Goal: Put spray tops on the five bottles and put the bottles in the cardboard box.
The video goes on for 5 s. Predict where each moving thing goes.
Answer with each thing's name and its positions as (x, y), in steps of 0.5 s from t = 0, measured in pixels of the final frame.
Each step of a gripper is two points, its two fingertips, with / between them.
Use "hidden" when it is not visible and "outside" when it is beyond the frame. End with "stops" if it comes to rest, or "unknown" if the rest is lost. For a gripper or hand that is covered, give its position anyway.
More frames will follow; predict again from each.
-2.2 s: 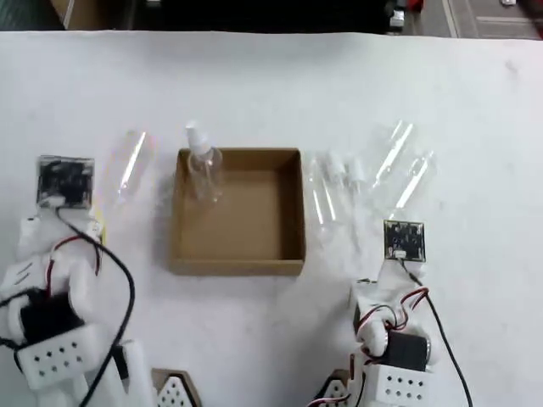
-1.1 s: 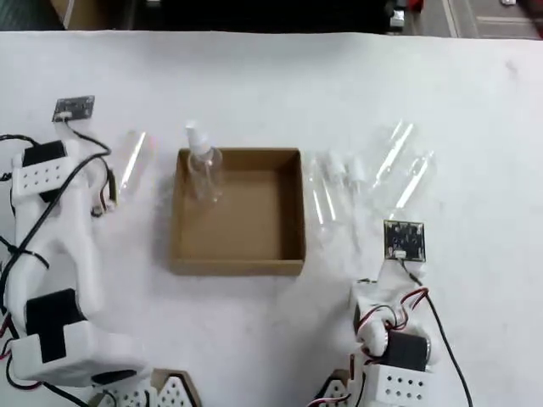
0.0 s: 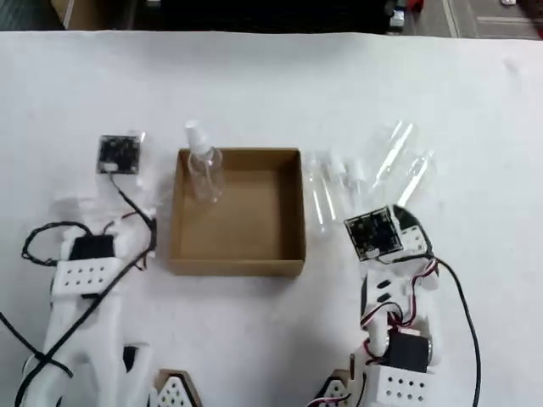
clear open bottle: (322, 196) (322, 196) (322, 196) (322, 196) (323, 200) (324, 203) (325, 206) (337, 209) (346, 185) (365, 180) (363, 238)
left gripper: (138, 220)/(128, 220) (146, 225)/(136, 224) (143, 224)/(133, 223) (145, 224)/(135, 223) (144, 224)/(134, 223) (144, 224)/(134, 223) (143, 224)/(133, 223) (144, 224)/(134, 223) (137, 224)/(127, 224) (109, 226)/(100, 227) (89, 230)/(80, 232)
right gripper: (374, 215)/(394, 205) (347, 188)/(360, 184) (334, 159)/(352, 154) (314, 163)/(334, 159) (314, 166)/(334, 162) (314, 169)/(333, 165) (316, 171)/(332, 166) (324, 169)/(338, 165) (338, 153)/(351, 148) (355, 147)/(368, 142) (386, 177)/(396, 175)

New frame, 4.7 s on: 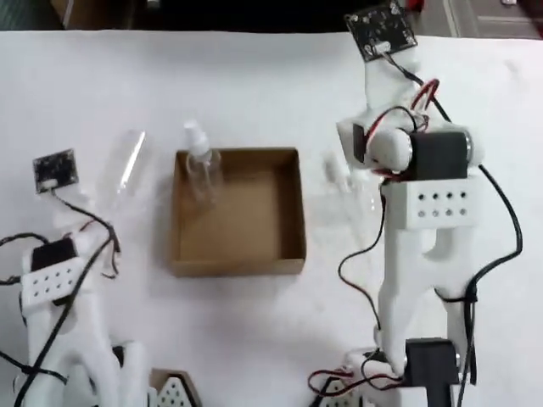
clear open bottle: (377, 188) (353, 272) (343, 312) (341, 317) (341, 316) (340, 316) (328, 284) (320, 262) stops
left gripper: (94, 227)/(85, 229) (86, 231)/(76, 234) stops
right gripper: (363, 149)/(375, 145) (401, 195)/(410, 195) (417, 213)/(424, 214) (414, 218)/(419, 216) (408, 227)/(411, 222) (384, 255)/(385, 249) (368, 265)/(370, 258) (374, 259)/(379, 253) (363, 240)/(370, 234) (325, 214)/(339, 207) (309, 217)/(330, 208)

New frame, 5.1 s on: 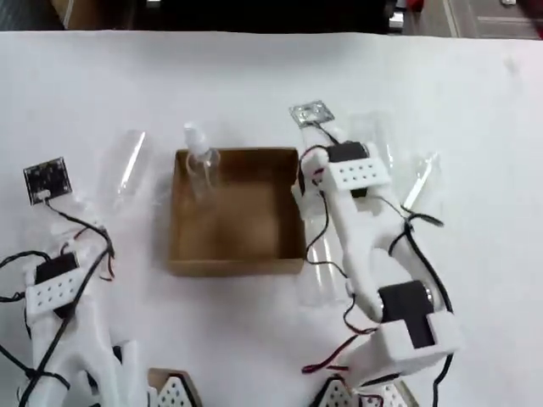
clear open bottle: (320, 264) (319, 270) (308, 293) (312, 294) (316, 295) (321, 289) (330, 252) (338, 215) (302, 199) (267, 182) (244, 172)
right gripper: (308, 219)/(329, 209) (309, 226)/(329, 218) (308, 240)/(328, 235) (315, 242)/(333, 239) (321, 245)/(337, 244) (328, 240)/(342, 241) (333, 208)/(348, 208) (339, 176)/(355, 176) (300, 162)/(317, 159) (262, 147)/(280, 142) (237, 140)/(254, 132)

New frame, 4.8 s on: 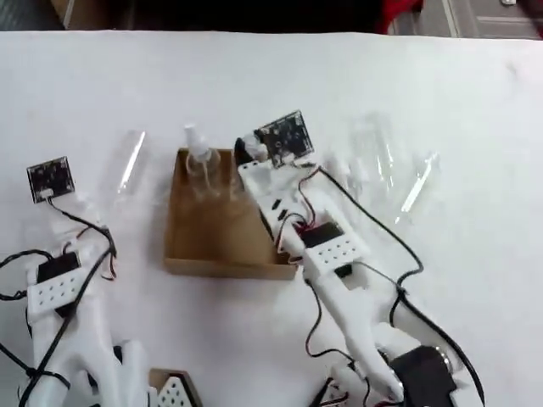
clear open bottle: (246, 172) (242, 173) (237, 174) (232, 175) stops
right gripper: (239, 139)/(257, 131) (233, 141)/(251, 133) (227, 143)/(244, 134) (221, 145)/(238, 135) (220, 146)/(236, 136) (221, 144)/(240, 132) (219, 145)/(246, 127) (227, 139)/(256, 120) (262, 143)/(274, 138) (259, 199)/(268, 195) (248, 219)/(255, 215)

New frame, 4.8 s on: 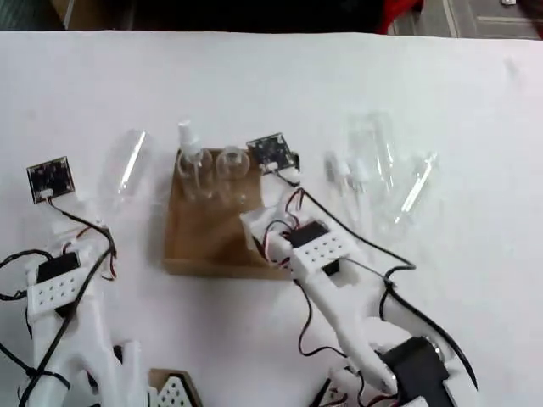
clear open bottle: (232, 179) (232, 179) (232, 177) (232, 172) stops
right gripper: (253, 224)/(260, 220) (240, 212)/(247, 208) (231, 205)/(239, 201) (231, 204)/(239, 200) (214, 215)/(221, 210) (199, 202)/(207, 198) (197, 200)/(204, 196) (193, 197)/(200, 193) (201, 204)/(208, 200) (242, 209)/(249, 205) (288, 201)/(296, 198)

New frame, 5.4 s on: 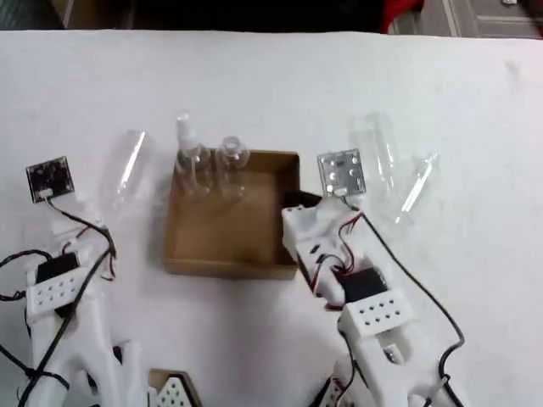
right gripper: (288, 194)/(294, 192) (288, 194)/(294, 192) (288, 194)/(294, 192) (288, 194)/(294, 192) (288, 194)/(294, 192) (288, 194)/(294, 192) (288, 194)/(294, 192) (288, 194)/(294, 192) (288, 194)/(294, 192) (294, 191)/(302, 190) (305, 187)/(312, 187)

